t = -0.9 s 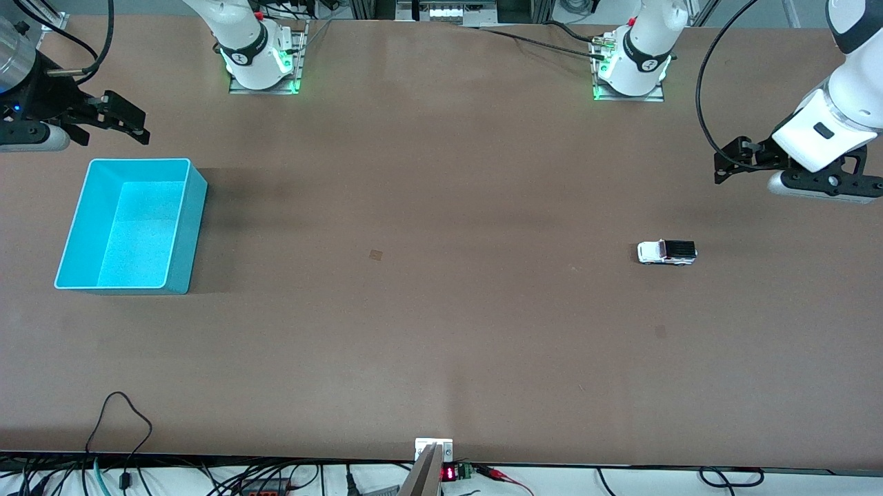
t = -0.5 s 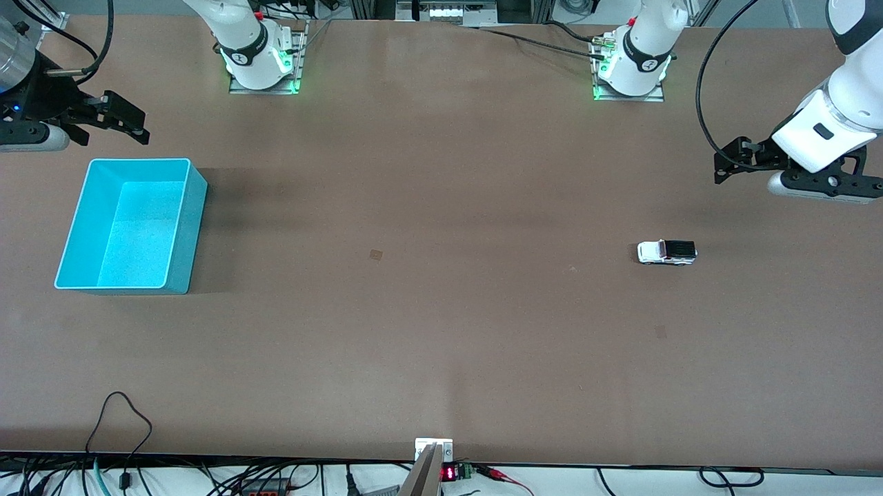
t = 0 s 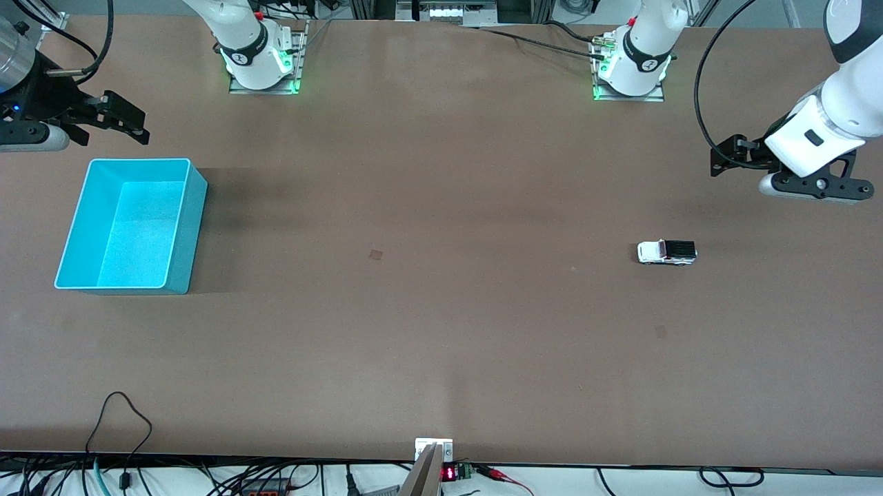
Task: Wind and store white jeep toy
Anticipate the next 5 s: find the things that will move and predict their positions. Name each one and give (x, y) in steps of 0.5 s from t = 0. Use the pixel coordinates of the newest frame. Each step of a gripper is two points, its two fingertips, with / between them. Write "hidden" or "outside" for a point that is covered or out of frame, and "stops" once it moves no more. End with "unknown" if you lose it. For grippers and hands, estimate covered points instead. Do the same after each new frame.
white toy jeep with black roof: (666, 252) (666, 252) (666, 252) (666, 252) (666, 252) (666, 252) (666, 252) (664, 251) (679, 252) (711, 253) (744, 254)
robot's left gripper: (715, 171)/(767, 176) (710, 159)/(757, 175) (714, 187)/(747, 218) (701, 215)/(720, 251) (687, 228)/(698, 263) (676, 229)/(683, 263) (670, 234)/(676, 261) (669, 241)/(671, 259) (678, 242)/(680, 260) (721, 244)/(724, 262) (751, 245)/(754, 263)

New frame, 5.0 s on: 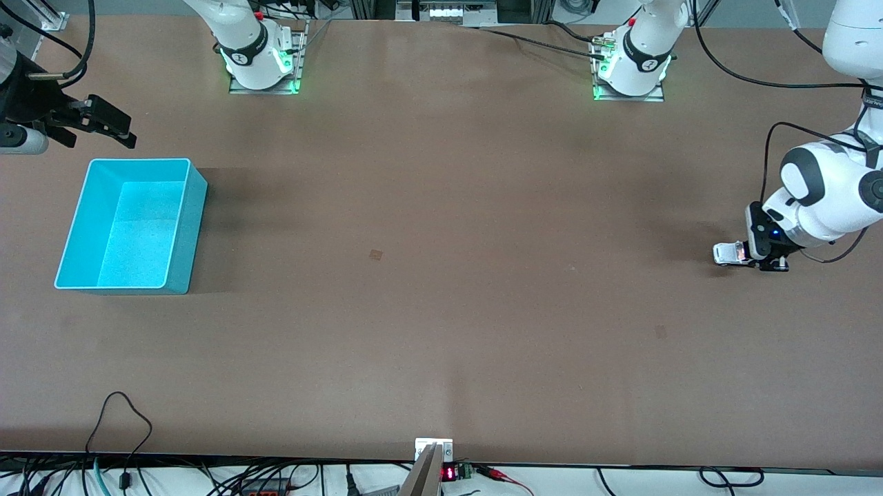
white toy jeep with black roof: (742, 254) (760, 254) (764, 254) (757, 252) (721, 250) (646, 246) (535, 239) (413, 231) (338, 225) (279, 221) (225, 216)
robot's left gripper: (749, 245)/(751, 263) (767, 245)/(770, 263) (773, 245)/(776, 263) (771, 233)/(772, 267) (781, 225)/(783, 262) (779, 210)/(787, 250) (744, 207)/(772, 243) (723, 199)/(771, 218) (732, 204)/(786, 207) (744, 190)/(799, 192) (742, 188)/(795, 188)
robot's right gripper: (79, 140)/(134, 141) (78, 140)/(133, 141) (78, 139)/(133, 140) (78, 139)/(133, 140) (77, 139)/(132, 141) (70, 140)/(124, 142) (64, 140)/(118, 143) (66, 145)/(119, 148) (76, 148)/(128, 151) (85, 151)/(136, 153) (126, 170)/(165, 145)

